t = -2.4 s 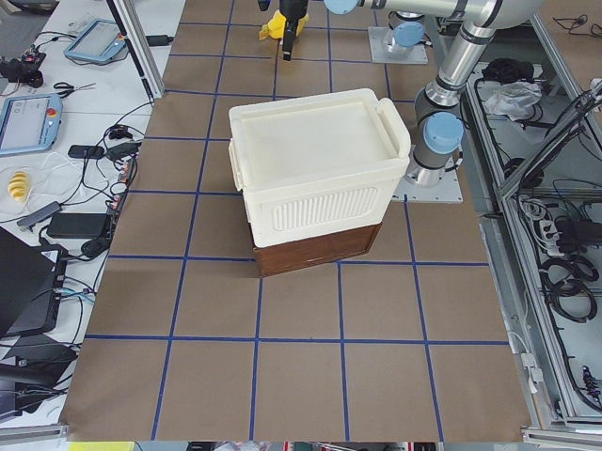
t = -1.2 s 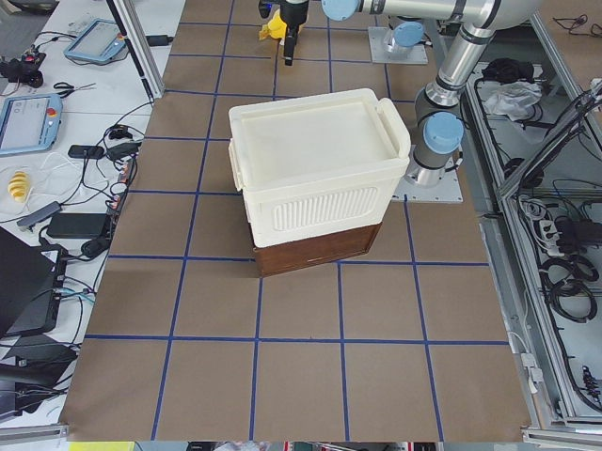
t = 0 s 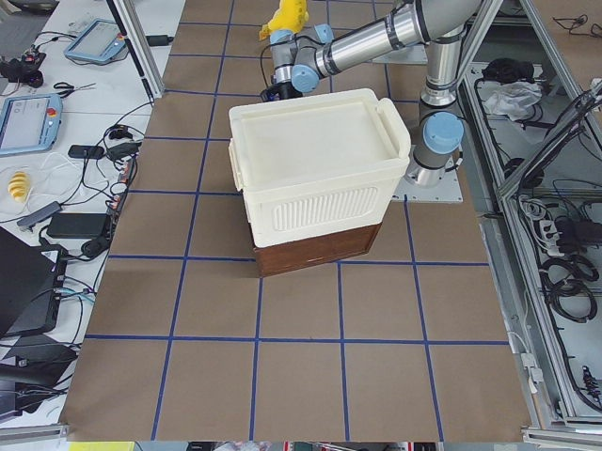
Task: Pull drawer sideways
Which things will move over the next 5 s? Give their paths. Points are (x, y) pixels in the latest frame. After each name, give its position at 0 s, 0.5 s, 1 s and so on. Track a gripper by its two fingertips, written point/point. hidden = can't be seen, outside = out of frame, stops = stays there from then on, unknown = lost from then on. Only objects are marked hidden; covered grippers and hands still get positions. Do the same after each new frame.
black robot gripper: (285, 134)/(285, 129) (284, 143)/(284, 137) (283, 152)/(283, 145) (281, 160)/(281, 153) (281, 162)/(281, 155) (280, 163)/(280, 157) (280, 163)/(280, 158) (280, 162)/(280, 157) (280, 161)/(280, 157) (280, 158)/(280, 154) (279, 154)/(279, 150)

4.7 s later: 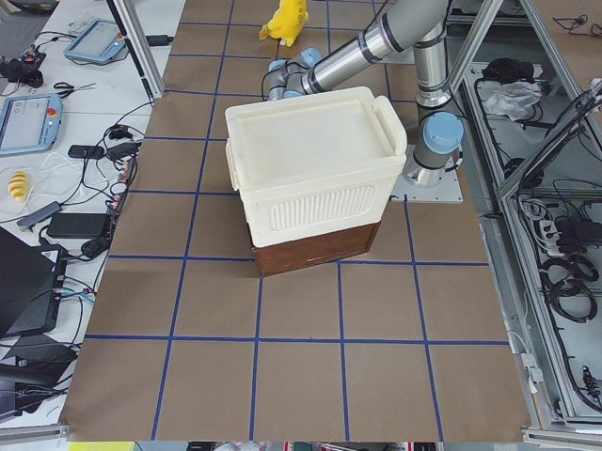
black robot gripper: (279, 156)/(279, 152) (279, 153)/(279, 149) (279, 150)/(279, 146) (279, 147)/(279, 143) (279, 144)/(279, 140) (279, 139)/(279, 134) (279, 134)/(279, 129) (277, 123)/(277, 118) (277, 107)/(277, 101) (279, 88)/(279, 83) (280, 74)/(280, 69)

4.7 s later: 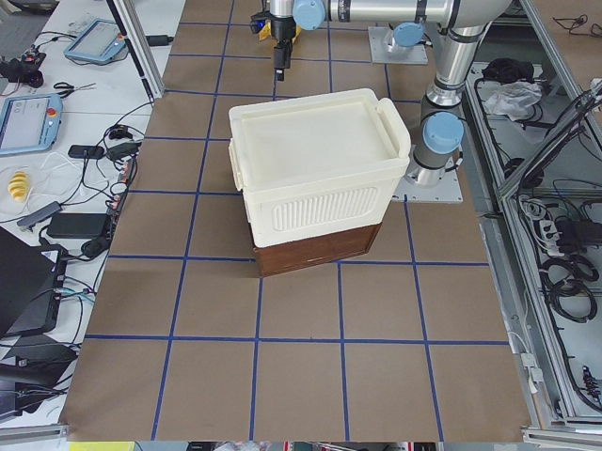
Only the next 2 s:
black robot gripper: (279, 81)/(279, 76) (281, 69)/(281, 65) (283, 57)/(283, 53) stops

